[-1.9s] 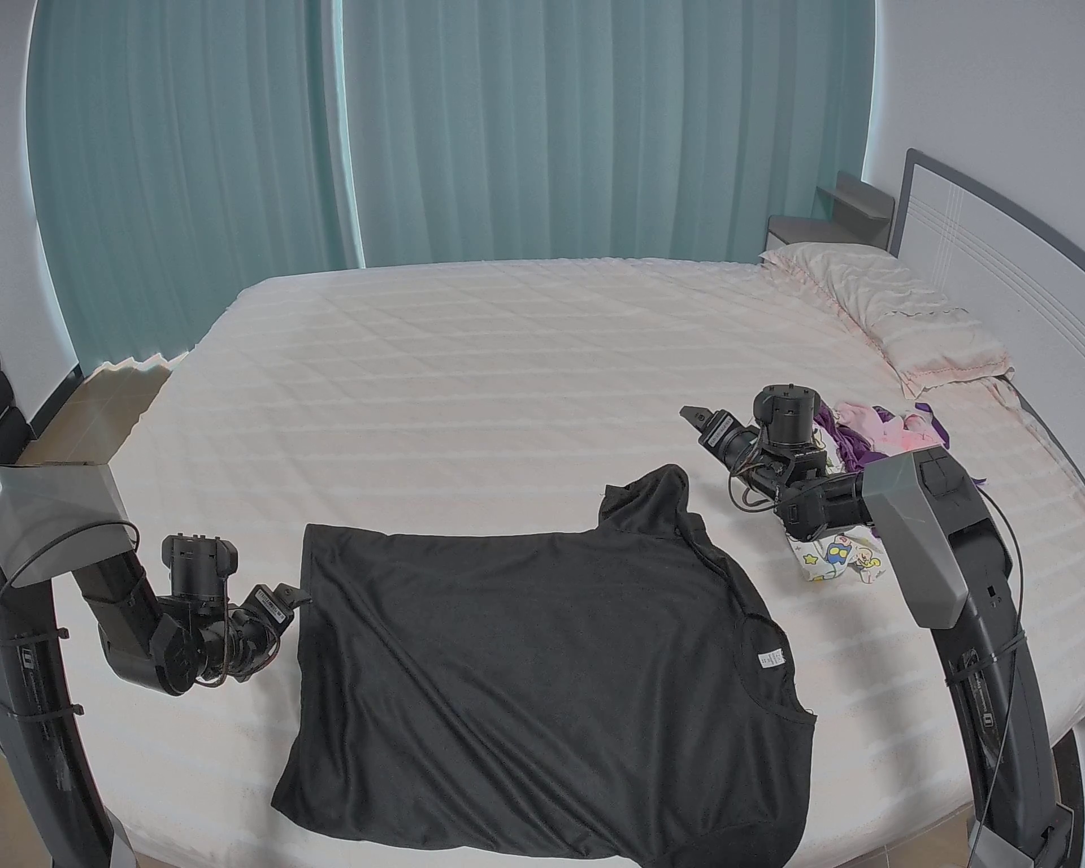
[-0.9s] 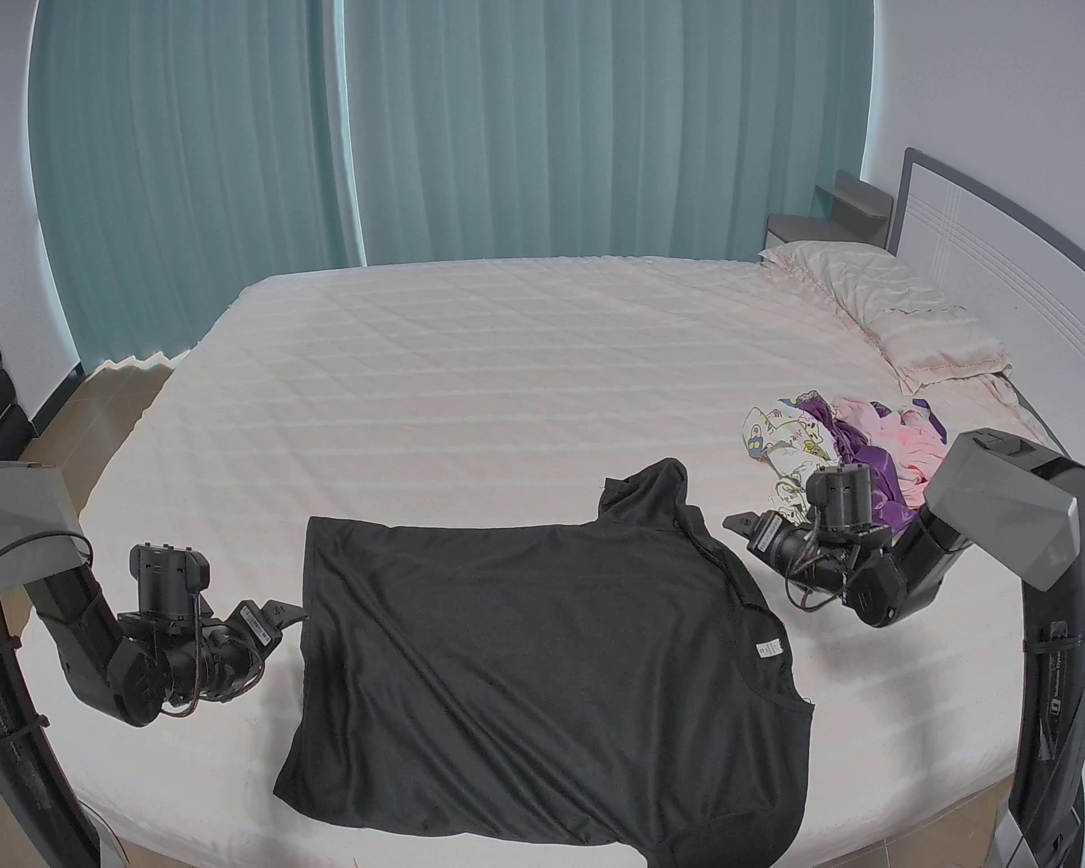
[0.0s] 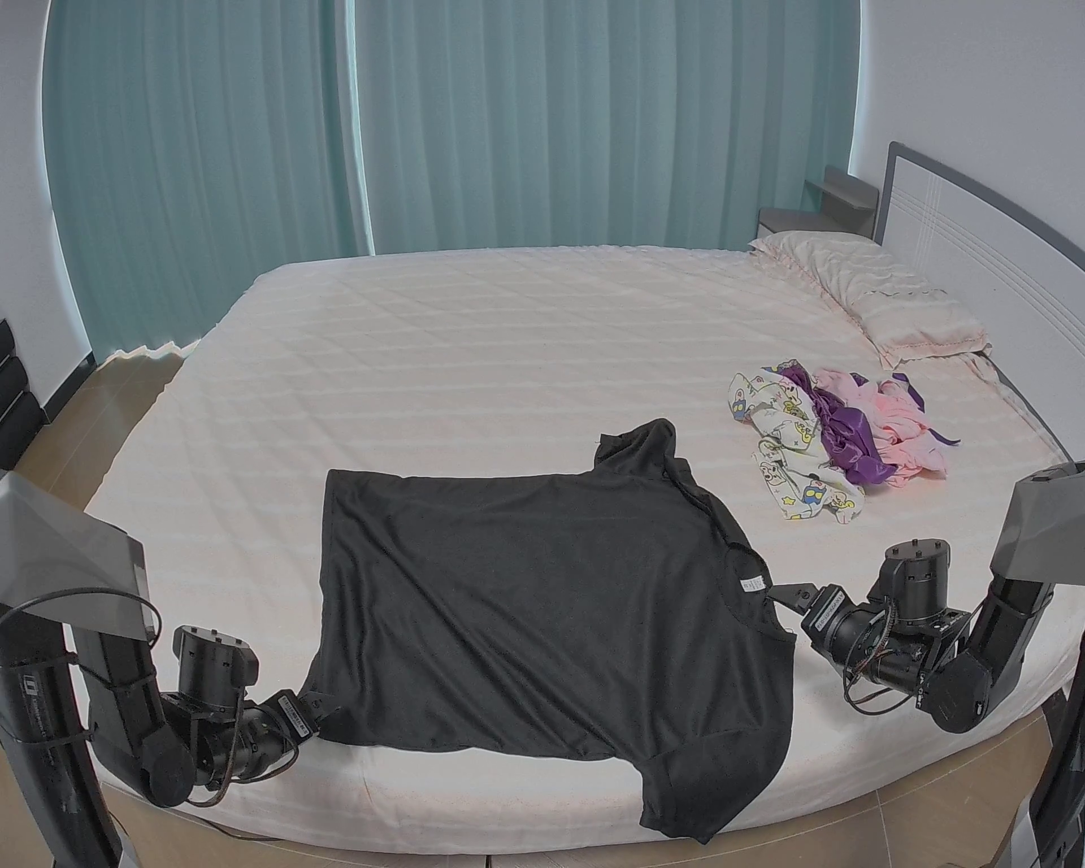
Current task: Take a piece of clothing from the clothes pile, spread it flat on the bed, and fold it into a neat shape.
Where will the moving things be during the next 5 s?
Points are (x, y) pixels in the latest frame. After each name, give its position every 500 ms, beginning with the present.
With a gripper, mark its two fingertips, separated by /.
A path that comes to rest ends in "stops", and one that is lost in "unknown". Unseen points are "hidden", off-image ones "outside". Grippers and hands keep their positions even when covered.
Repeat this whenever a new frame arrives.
robot's left gripper: (277, 742)/(335, 704) (295, 725)/(330, 704) (284, 746)/(288, 745) (271, 760)/(275, 759) (255, 758)/(259, 757) (256, 750)/(260, 749) (263, 736)/(266, 735) (270, 733)/(273, 731) stops
robot's right gripper: (773, 591)/(814, 641) (776, 582)/(814, 631) (774, 592)/(813, 640) (769, 622)/(814, 660) (748, 655)/(800, 679) (744, 656)/(785, 673) (773, 589)/(776, 591) (750, 562)/(778, 579) (774, 601)/(815, 636) (732, 709)/(783, 733) (693, 762)/(751, 777)

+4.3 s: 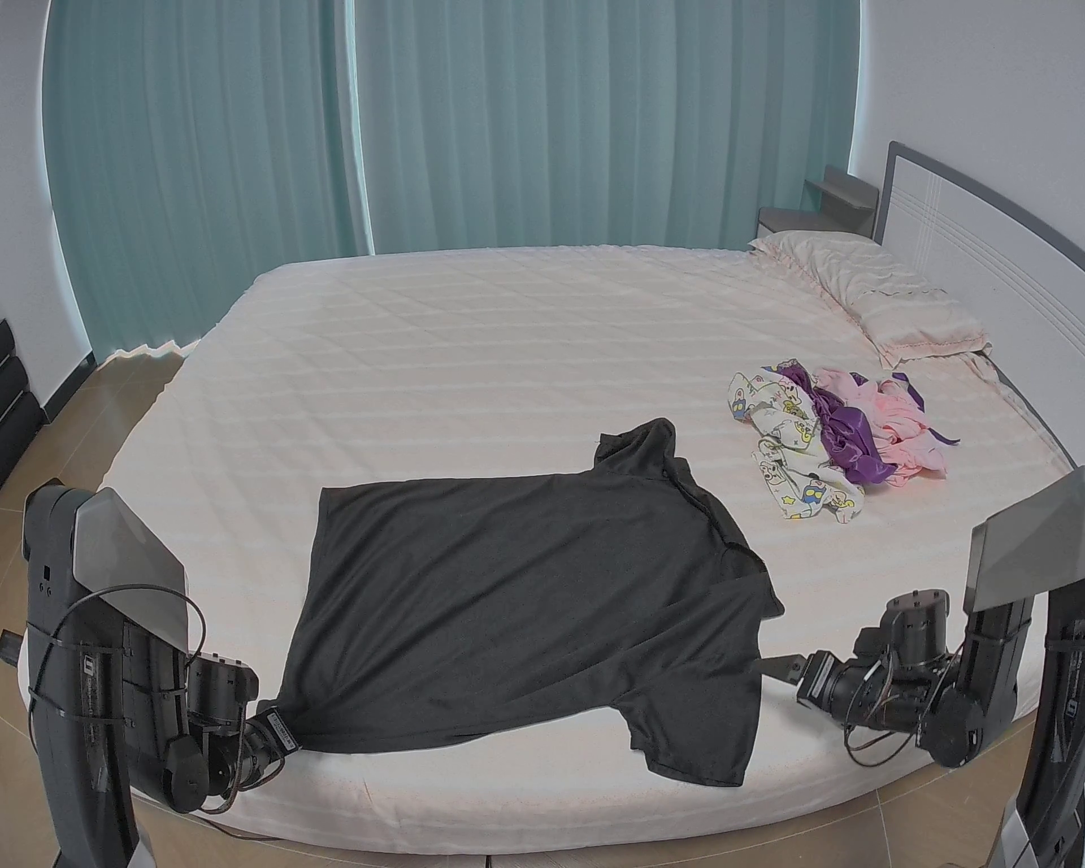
black T-shirt: (544, 604) (544, 604) (544, 604) (548, 612) (552, 623) (550, 635) (545, 647) (541, 660) (538, 661) (536, 652) (537, 633)
robot's left gripper: (273, 737)/(276, 736) (274, 739)/(277, 737) (274, 739)/(277, 737) (274, 729)/(278, 727) (267, 735)/(271, 734) (258, 749)/(262, 749) (248, 767)/(252, 767) (241, 794)/(246, 795) (243, 805)/(248, 805) (246, 736)/(251, 736) (242, 682)/(247, 681)
robot's right gripper: (755, 665)/(799, 697) (699, 759)/(757, 775) (722, 770)/(729, 771) (761, 773)/(765, 774) (799, 792)/(803, 793) (813, 813)/(817, 813) (826, 822)/(830, 821) (831, 835)/(835, 835) (834, 827)/(838, 826) (833, 719)/(837, 720) (819, 635)/(823, 637)

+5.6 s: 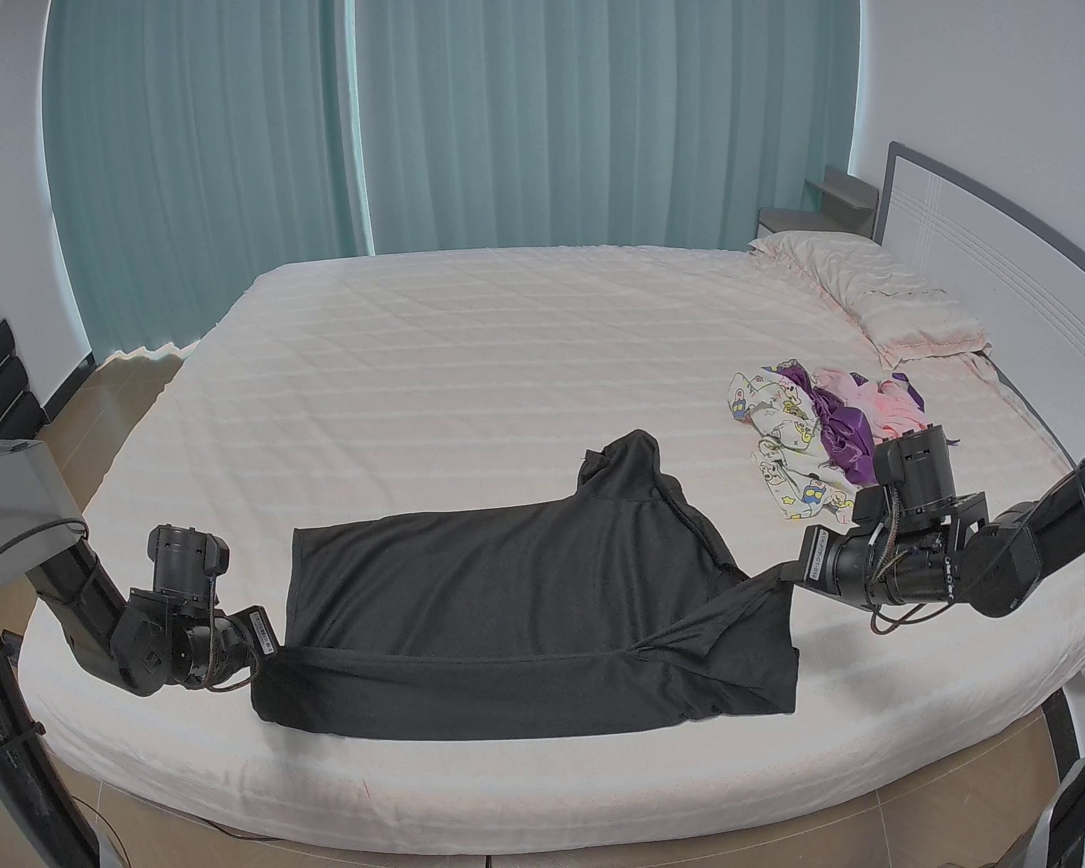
robot's left gripper: (254, 644)/(257, 642) (264, 634)/(268, 632) (277, 624)/(281, 622) (244, 637)/(304, 608) (229, 666)/(286, 631) (234, 692)/(289, 655) (235, 682)/(289, 643) (260, 635)/(309, 592) (281, 617)/(330, 581) (294, 609)/(327, 590) (294, 607)/(298, 605)
robot's right gripper: (785, 571)/(788, 572) (770, 560)/(774, 562) (761, 555)/(765, 556) (761, 558)/(764, 560) (769, 593)/(772, 595) (774, 652)/(783, 653) (744, 653)/(809, 667) (724, 618)/(781, 643) (722, 621)/(777, 646) (718, 620)/(773, 644) (719, 615)/(772, 638)

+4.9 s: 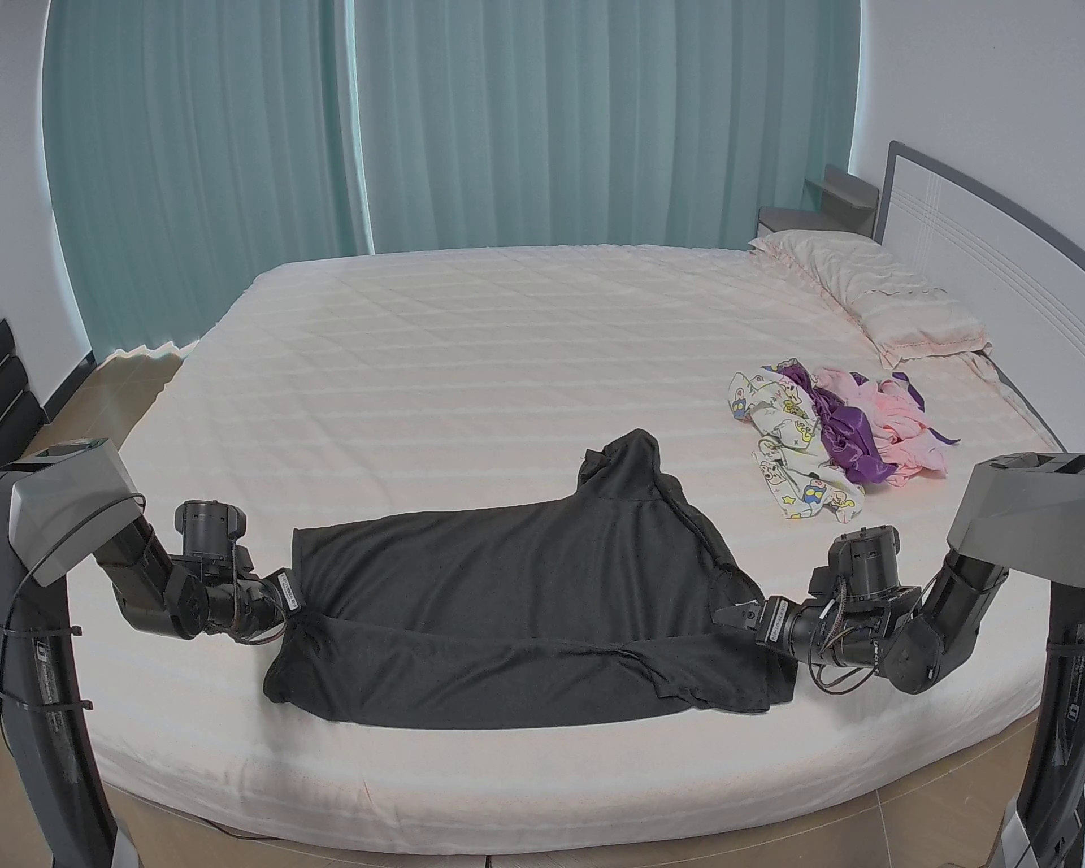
robot's left gripper: (297, 608)/(300, 606) (288, 607)/(292, 605) (288, 610)/(291, 608) (281, 613)/(285, 612) (256, 630)/(260, 628) (229, 677)/(233, 675) (221, 715)/(225, 714) (232, 692)/(236, 690) (247, 671)/(251, 669) (263, 654)/(267, 652) (276, 654)/(280, 652)
robot's right gripper: (718, 615)/(772, 638) (716, 610)/(770, 625) (720, 624)/(757, 632) (745, 621)/(748, 621) (763, 610)/(766, 611) (777, 613)/(780, 614) (790, 620)/(792, 621) (786, 602)/(788, 603) (768, 593)/(771, 593) (755, 592)/(757, 592) (748, 594)/(750, 594)

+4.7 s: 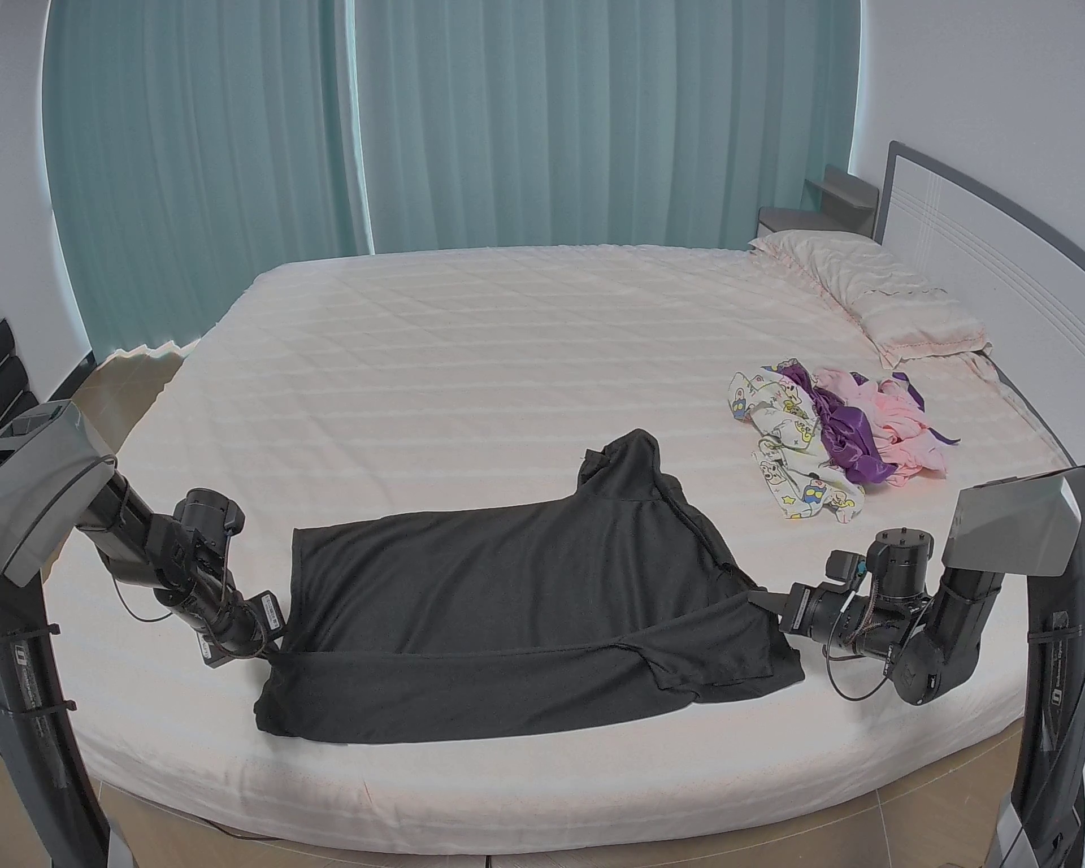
robot's left gripper: (272, 655)/(276, 653) (278, 653)/(283, 651) (277, 652)/(287, 646) (250, 661)/(307, 626) (239, 668)/(289, 618) (251, 686)/(293, 628) stops
robot's right gripper: (752, 593)/(755, 594) (745, 593)/(748, 594) (739, 593)/(741, 594) (727, 579)/(771, 591) (763, 556)/(802, 593) (708, 614)/(748, 664) (693, 630)/(736, 677) (690, 631)/(735, 679) (705, 650)/(723, 668) (720, 662)/(723, 665) (731, 623)/(734, 627)

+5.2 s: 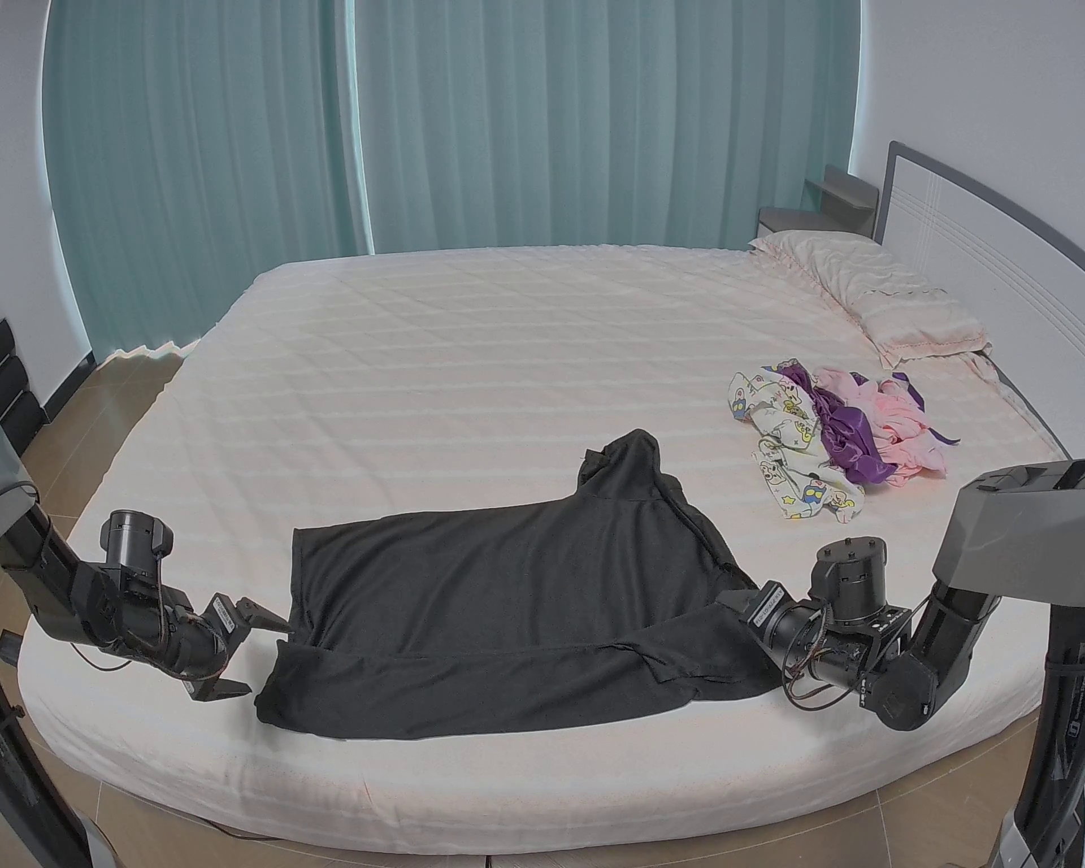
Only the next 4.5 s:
black T-shirt: (532, 615) (532, 646) (532, 678) (532, 693) stops
robot's left gripper: (248, 687)/(288, 629) (249, 686)/(287, 626) (248, 684)/(286, 624) (249, 684)/(287, 625) (240, 635)/(280, 578) (256, 604)/(303, 572) (274, 609)/(315, 584) (279, 585)/(282, 583) (255, 573)/(258, 570) (253, 602)/(293, 574)
robot's right gripper: (723, 595)/(751, 628) (723, 584)/(765, 635) (724, 589)/(766, 640) (725, 589)/(767, 639) (726, 590)/(768, 640) (726, 594)/(769, 644) (720, 597)/(766, 643) (681, 540)/(733, 577) (669, 512)/(724, 539) (667, 518)/(721, 542)

